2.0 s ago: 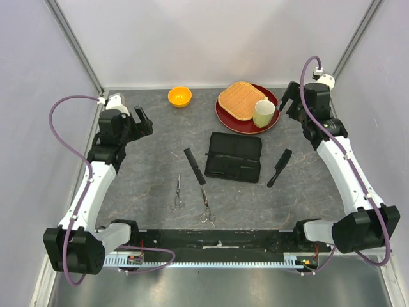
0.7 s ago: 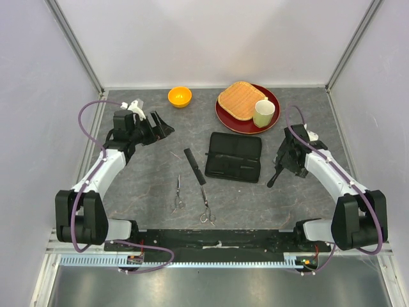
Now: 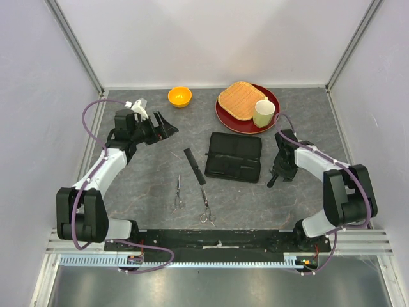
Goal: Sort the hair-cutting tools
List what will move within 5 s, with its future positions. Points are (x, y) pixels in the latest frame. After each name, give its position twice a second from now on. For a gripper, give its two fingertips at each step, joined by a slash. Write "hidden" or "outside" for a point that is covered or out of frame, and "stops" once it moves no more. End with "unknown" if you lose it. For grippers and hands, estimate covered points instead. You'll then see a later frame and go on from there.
black comb with handle: (280, 168) (280, 168) (280, 168) (280, 167) (278, 159) (263, 137) (241, 111) (237, 106) (234, 108) (229, 112) (226, 123)
robot's left gripper: (163, 135)/(177, 130) (163, 135)/(177, 130) (165, 136)/(178, 131) (167, 137)/(180, 133) (173, 141)/(186, 137) (197, 142)/(208, 142) (219, 135)/(230, 137) (223, 133)/(231, 134) (227, 132)/(227, 132) (212, 132)/(212, 132) (205, 148)/(205, 148)
robot's right gripper: (275, 175)/(284, 180) (274, 174)/(282, 178) (275, 175)/(278, 176) (276, 175)/(278, 176) (277, 165)/(279, 167) (258, 143)/(260, 144) (234, 122)/(236, 123) (230, 120)/(231, 121) (224, 117)/(235, 125) (246, 91)/(260, 95) (234, 106)/(241, 103)

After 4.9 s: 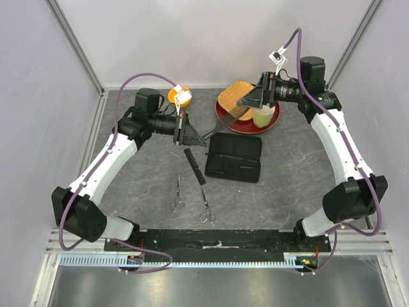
black comb with handle: (227, 122) (224, 126) (224, 129) (222, 125) (250, 143) (261, 146) (262, 146) (258, 147) (257, 144) (243, 144) (234, 142)
robot's left gripper: (206, 144)/(206, 144) (205, 146)/(205, 146) (204, 148)/(204, 148) (201, 140)/(206, 147) (183, 123)/(197, 125) (195, 143)/(206, 140) (201, 147)/(208, 145) (206, 146)/(212, 144) (207, 147)/(212, 145) stops
robot's right gripper: (238, 103)/(246, 101) (232, 118)/(236, 113) (234, 124)/(235, 120) (236, 119)/(236, 119) (258, 138)/(258, 138) (275, 144)/(275, 144) (272, 148)/(272, 148) (269, 149)/(269, 149) (266, 145)/(266, 145) (253, 146)/(253, 146) (245, 144)/(245, 144)

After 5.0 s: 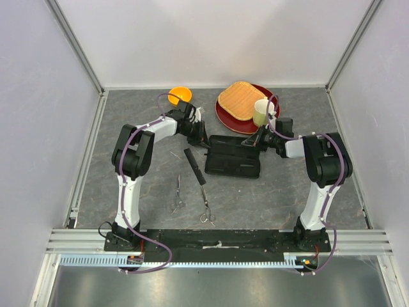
robot's left gripper: (209, 148)/(211, 147) (208, 148)/(210, 147) (208, 148)/(210, 148) (209, 148)/(210, 148) (209, 148)/(211, 148) (191, 133)/(203, 131) (145, 143)/(162, 137) (137, 159)/(153, 150) (139, 159)/(154, 150) (141, 159)/(155, 150) (145, 158)/(159, 149)
robot's right gripper: (243, 144)/(243, 144) (240, 143)/(243, 145) (237, 139)/(247, 143) (241, 137)/(255, 143) (255, 142)/(272, 149) (235, 136)/(253, 136) (188, 164)/(202, 156) (193, 171)/(205, 164) (193, 169)/(202, 164) (194, 166)/(200, 163) (194, 166)/(200, 163)

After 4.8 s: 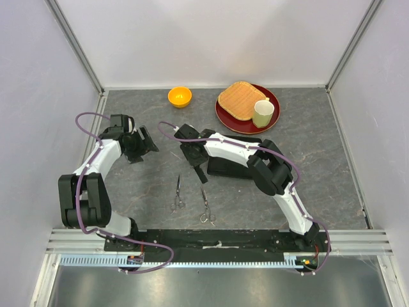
straight black comb: (196, 165) (196, 165) (196, 165) (196, 165) (196, 165) (196, 164) (195, 161) (192, 159) (188, 161) (186, 162) (183, 152)
robot's left gripper: (143, 159)/(157, 150) (149, 158)/(162, 149) (149, 158)/(162, 149) (149, 159)/(162, 150) (149, 159)/(162, 150) (150, 159)/(163, 150) (157, 159)/(168, 150) (169, 155)/(178, 146) (178, 154)/(185, 148) (185, 151)/(185, 151) (183, 141)/(183, 141)
robot's right gripper: (194, 166)/(200, 163) (194, 166)/(200, 163) (193, 166)/(202, 161) (193, 168)/(202, 164) (194, 167)/(199, 164) (195, 166)/(200, 164) (194, 162)/(199, 160) (190, 159)/(195, 157) (185, 162)/(190, 159) (182, 164)/(193, 159) (191, 148)/(210, 143)

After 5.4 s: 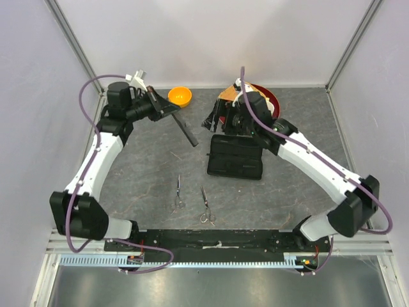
straight black comb: (181, 125) (180, 99) (179, 98) (179, 98) (182, 102) (207, 111) (237, 130) (248, 151) (250, 149) (250, 151) (250, 153)
robot's left gripper: (179, 107)/(179, 107) (175, 79)/(175, 79) (168, 77)/(168, 77) (167, 78)/(167, 78) (167, 80)/(167, 80) (170, 106)/(177, 96) (188, 143)/(198, 135) (201, 157)/(209, 151) (204, 151)/(211, 146) (205, 151)/(212, 147) (208, 152)/(214, 149)
robot's right gripper: (203, 124)/(221, 126) (192, 108)/(201, 110) (192, 98)/(195, 99) (191, 100)/(193, 101) (189, 102)/(189, 102) (210, 106)/(210, 106) (254, 135)/(254, 135) (262, 152)/(262, 152) (268, 149)/(268, 149) (266, 151)/(266, 151) (265, 154)/(265, 154)

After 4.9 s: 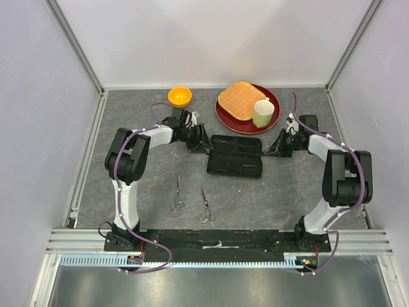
straight black comb: (250, 153) (248, 152) (247, 151) (246, 152) (245, 152) (245, 153) (245, 153) (245, 153) (245, 153) (242, 152) (237, 150)
robot's right gripper: (265, 154)/(265, 154) (264, 153)/(264, 153) (266, 151)/(266, 151) (262, 152)/(262, 152) (264, 152)/(264, 152) (263, 154)/(263, 154) (262, 154)/(262, 154) (264, 155)/(264, 155) (262, 154)/(262, 154) (258, 153)/(258, 153) (253, 151)/(253, 151)

